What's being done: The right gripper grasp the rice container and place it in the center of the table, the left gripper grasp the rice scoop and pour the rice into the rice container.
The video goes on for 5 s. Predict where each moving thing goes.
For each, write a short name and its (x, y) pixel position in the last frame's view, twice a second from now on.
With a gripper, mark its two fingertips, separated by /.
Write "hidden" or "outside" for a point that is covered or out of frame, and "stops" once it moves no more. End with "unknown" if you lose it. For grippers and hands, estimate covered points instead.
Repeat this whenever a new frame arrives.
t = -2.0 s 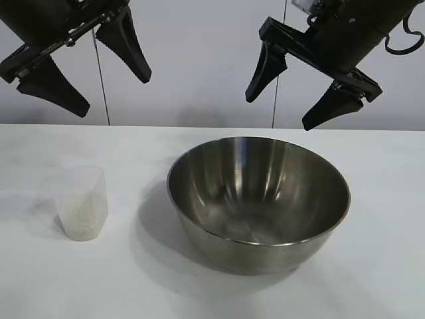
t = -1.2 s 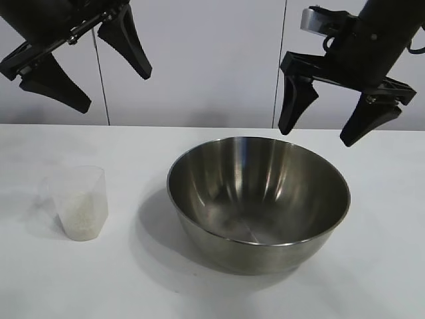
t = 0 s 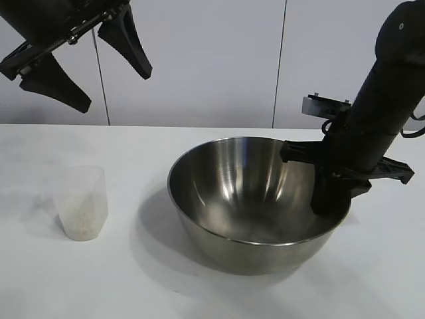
stainless steel bowl: (259, 205) (248, 198) (241, 192) (217, 200) (216, 209) stops
robot's left gripper: (101, 104)/(138, 85) (101, 104)/(138, 85) (101, 104)/(138, 85) (101, 104)/(138, 85) (101, 104)/(138, 85) (101, 104)/(138, 85) (100, 107)/(137, 88) (92, 58)/(127, 45) outside/(37, 13) outside outside
robot's right gripper: (322, 220)/(325, 220) (314, 208)/(315, 208) (307, 203)/(308, 203) (284, 207)/(285, 207) (283, 215)/(284, 215) (255, 184)/(291, 194) (277, 133)/(317, 147) (281, 136)/(322, 150) stops

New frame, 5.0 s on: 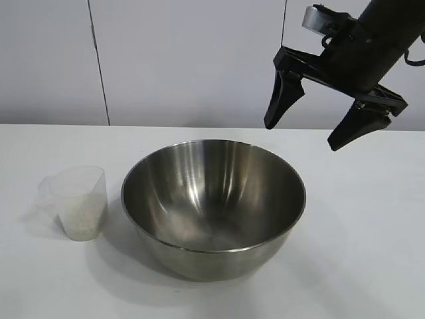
clear plastic rice scoop: (78, 202) (78, 202) (78, 202) (78, 202) (81, 201) (82, 201) (79, 199) (77, 195) (76, 193) (76, 190) (77, 184)
robot's left gripper: outside outside/(24, 248) (17, 203)/(47, 216) (19, 215)/(48, 229) (37, 214)/(64, 226) (40, 204)/(67, 214) (36, 190)/(63, 198) (52, 175)/(65, 179) (56, 175)/(64, 178) (60, 177)/(61, 177) (62, 177)/(63, 177)

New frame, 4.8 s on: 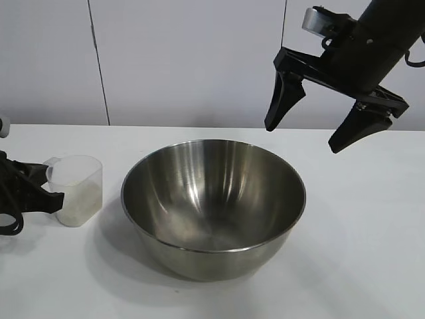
clear plastic rice scoop: (76, 189) (80, 172) (86, 128) (103, 100) (144, 99) (186, 112) (199, 121) (202, 125) (206, 129) stops
robot's left gripper: (60, 177)/(61, 177) (62, 158)/(62, 158) (71, 118)/(72, 119) (85, 75)/(86, 75) (140, 71)/(141, 71) (185, 80)/(185, 81) (202, 84)/(202, 85) (216, 86)/(216, 87) (232, 106)/(231, 106) (234, 102)/(233, 102) (238, 94)/(238, 95)
robot's right gripper: (282, 137)/(322, 152) (282, 137)/(322, 152) (282, 137)/(322, 151) (281, 136)/(322, 150) (282, 135)/(322, 149) (285, 137)/(325, 150) (285, 137)/(326, 150) (288, 139)/(329, 151) (292, 143)/(333, 154) (295, 145)/(336, 155) (295, 145)/(337, 155)

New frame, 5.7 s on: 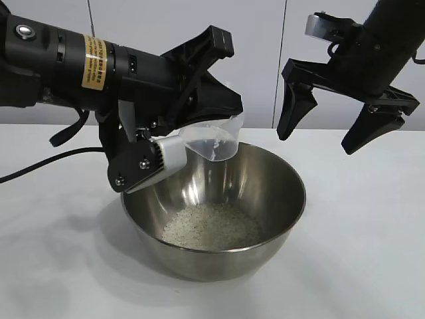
clear plastic rice scoop: (211, 130) (218, 131) (230, 127) (256, 72) hidden (44, 98) (57, 144) (71, 179) (77, 185) (85, 190) (95, 192)
robot's left gripper: (243, 111)/(242, 111) (242, 119)/(242, 120) (256, 94)/(256, 95) (242, 8)/(242, 9) outside (35, 73)/(35, 74) (30, 139)/(31, 140) (56, 160)/(56, 161) (65, 177)/(65, 177) (63, 184)/(71, 185) (41, 199)/(72, 208)
robot's right gripper: (295, 145)/(337, 155) (295, 145)/(337, 155) (295, 145)/(337, 155) (295, 145)/(337, 155) (295, 144)/(336, 154) (293, 142)/(334, 152) (291, 140)/(332, 151) (290, 138)/(330, 149) stops

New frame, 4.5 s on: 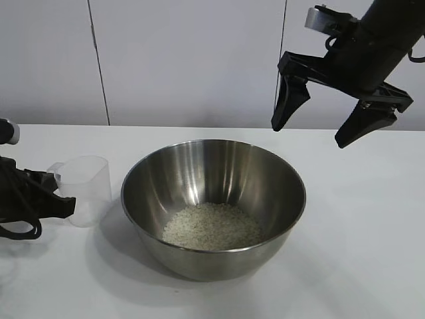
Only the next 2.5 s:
clear plastic rice scoop: (84, 190) (95, 192) stops
robot's left gripper: (64, 184)/(70, 185) (42, 197)/(73, 206) (9, 163)/(48, 170) (12, 99)/(53, 98) (58, 80)/(97, 67) (89, 110)/(126, 96)

